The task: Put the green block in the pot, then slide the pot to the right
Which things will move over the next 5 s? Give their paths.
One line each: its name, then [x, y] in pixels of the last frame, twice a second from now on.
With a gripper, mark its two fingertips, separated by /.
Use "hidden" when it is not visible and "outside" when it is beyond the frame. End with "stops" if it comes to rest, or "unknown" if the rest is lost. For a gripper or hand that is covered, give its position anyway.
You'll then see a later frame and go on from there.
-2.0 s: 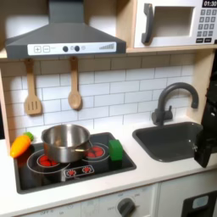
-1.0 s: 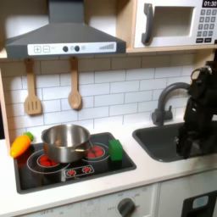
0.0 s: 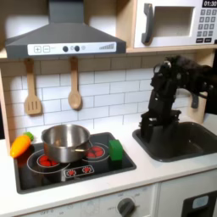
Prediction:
green block: [116, 150] [116, 150] [116, 150] [116, 150] [116, 150] [116, 150] [116, 150] [116, 150] [117, 150] [120, 150] [122, 150]
gripper: [146, 140]/[163, 137] [129, 137]/[145, 134] [114, 136]/[130, 133] [108, 142]/[125, 139] [107, 146]/[123, 144] [105, 149]/[122, 147] [105, 152]/[121, 150] [107, 155]/[123, 153] [107, 156]/[123, 154] [112, 157]/[121, 155] [115, 159]/[123, 157]

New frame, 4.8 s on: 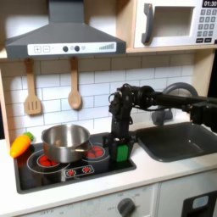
green block: [121, 151] [124, 147] [124, 141] [115, 132] [102, 128] [89, 129] [82, 130] [76, 131] [73, 135] [70, 144] [70, 146]
gripper: [113, 158]/[122, 156] [117, 155]/[125, 154] [119, 145]/[127, 144] [105, 136]/[114, 135] [88, 131]/[96, 130] [77, 133]/[86, 132] [70, 133]/[79, 133] [66, 135]/[75, 134] [61, 135]/[77, 133] [61, 134]/[77, 133] [62, 139]/[79, 137]

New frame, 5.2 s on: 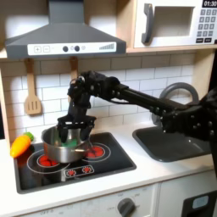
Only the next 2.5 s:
green block: [70, 146] [80, 146] [90, 147] [97, 147] [104, 147] [109, 147]
steel pot: [66, 143] [76, 143] [87, 145] [94, 145] [100, 145] [106, 145]
gripper: [63, 140]/[79, 138] [73, 146]/[89, 144] [82, 145]/[98, 144] [89, 144]/[105, 142] [97, 144]/[113, 142] [103, 144]/[119, 143]

